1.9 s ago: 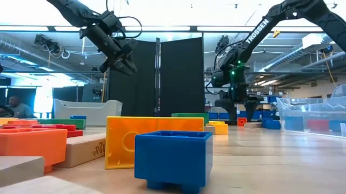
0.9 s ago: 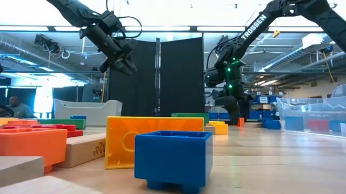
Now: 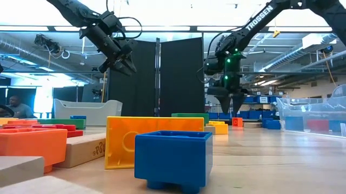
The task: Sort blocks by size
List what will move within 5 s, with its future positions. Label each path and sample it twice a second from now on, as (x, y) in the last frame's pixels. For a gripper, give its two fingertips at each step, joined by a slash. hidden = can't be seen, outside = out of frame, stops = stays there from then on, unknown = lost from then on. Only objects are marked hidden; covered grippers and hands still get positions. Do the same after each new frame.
small orange brick: (237, 122) (238, 122) (238, 122) (245, 112) (260, 85) (276, 58) (312, 77) (329, 100) (332, 111) (338, 124) (339, 127)
robot's left gripper: (132, 75)/(136, 72) (130, 77)/(135, 73) (130, 77)/(135, 74) (129, 78)/(134, 75) (128, 79)/(133, 76) (128, 78)/(133, 76) (134, 78)/(137, 75) (144, 73)/(146, 70) (149, 63)/(151, 60) (160, 62)/(163, 58) (156, 109)/(161, 106)
robot's right gripper: (225, 116)/(235, 115) (228, 127)/(237, 126) (230, 127)/(239, 127) (237, 126)/(241, 126) (248, 79)/(253, 80) (271, 66)/(278, 66) (300, 86)/(311, 86) (319, 109)/(331, 110) (322, 109)/(336, 110) (313, 87)/(328, 92) (306, 75)/(319, 82)

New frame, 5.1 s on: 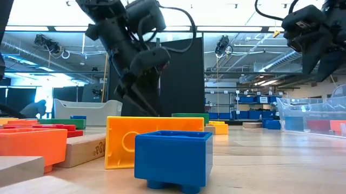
robot's left gripper: (155, 116)/(160, 113) (152, 130)/(158, 130) (154, 131)/(160, 129) (161, 126)/(170, 123) (166, 102)/(175, 100) (159, 111)/(171, 109) (158, 122)/(170, 118) (157, 138)/(169, 136) (150, 136)/(158, 136) (135, 108)/(137, 108) (69, 39)/(68, 36)
robot's right gripper: (306, 75)/(319, 82) (306, 75)/(318, 82) (306, 75)/(318, 82) (305, 74)/(317, 81) (305, 74)/(316, 81) (304, 73)/(316, 81) (302, 71)/(313, 80) (300, 70)/(311, 79) (300, 70)/(311, 79) (299, 70)/(310, 79) (296, 68)/(307, 77)

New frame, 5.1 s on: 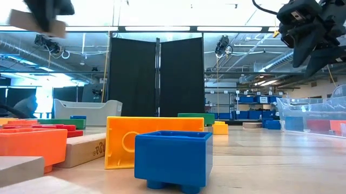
robot's left gripper: (51, 36)/(47, 33) outside outside outside outside outside outside outside outside (99, 38)/(104, 32) (131, 52)/(138, 48)
robot's right gripper: (295, 67)/(306, 77) (295, 70)/(307, 79) (293, 77)/(305, 85) (291, 76)/(303, 85) (290, 75)/(302, 84) (286, 73)/(299, 82) (285, 72)/(298, 82) (285, 72)/(297, 81) (285, 72)/(296, 81) (277, 66)/(285, 76) (276, 64)/(282, 75)

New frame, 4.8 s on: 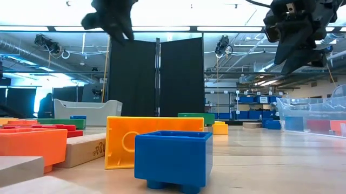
green brick: hidden hidden hidden hidden hidden hidden hidden hidden (149, 90) (123, 95) (102, 100)
robot's left gripper: (125, 46)/(132, 41) (139, 58)/(145, 55) (142, 84)/(145, 83) (148, 90)/(148, 92) (147, 110)/(145, 111) (151, 116)/(150, 118) (150, 122)/(149, 124) (147, 122)/(148, 124) (144, 92)/(147, 91) (101, 82)/(107, 82) (96, 104)/(106, 104)
robot's right gripper: (276, 64)/(282, 75) (276, 64)/(282, 75) (270, 65)/(278, 75) (263, 67)/(273, 77) (262, 67)/(273, 77) (262, 67)/(273, 77) (262, 67)/(273, 77) (262, 67)/(273, 76) (263, 67)/(273, 76) (263, 66)/(272, 76) (266, 66)/(274, 76)

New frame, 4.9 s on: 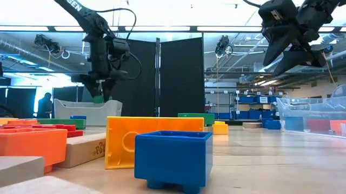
small blue brick: (268, 123) (268, 123) (268, 123) (268, 123) (268, 123) (268, 123) (268, 123) (268, 123) (270, 123) (275, 122) (277, 114)
robot's left gripper: (97, 102)/(106, 102) (98, 106)/(108, 106) (113, 85)/(121, 84) (125, 75)/(128, 73) (123, 82)/(124, 81) (122, 72)/(123, 72) (122, 71)/(123, 73) stops
robot's right gripper: (265, 66)/(274, 76) (267, 65)/(275, 75) (252, 65)/(260, 73) (224, 47)/(231, 56) (238, 71)/(254, 73) (249, 92)/(268, 91) (256, 110)/(275, 110) (262, 121)/(280, 121) (264, 122)/(278, 123) (271, 130)/(285, 130) (273, 128)/(284, 128)

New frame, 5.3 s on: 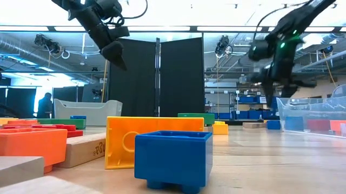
small blue brick: (276, 103) (300, 77) (310, 90) (317, 113) (321, 127) stops
robot's left gripper: (125, 68)/(127, 70) (127, 67)/(131, 67) (130, 62)/(135, 61) (135, 58)/(140, 56) (141, 53)/(147, 50) (143, 66)/(150, 63) (157, 78)/(162, 75) (168, 107)/(173, 105) (168, 130)/(173, 129) (167, 130)/(169, 129) (150, 72)/(153, 69)
robot's right gripper: (269, 108)/(280, 109) (293, 76)/(304, 80) (313, 95)/(325, 98) (311, 107)/(327, 111) (302, 86)/(318, 95) (277, 56)/(289, 66) (259, 55)/(270, 64) (257, 67)/(268, 75) stops

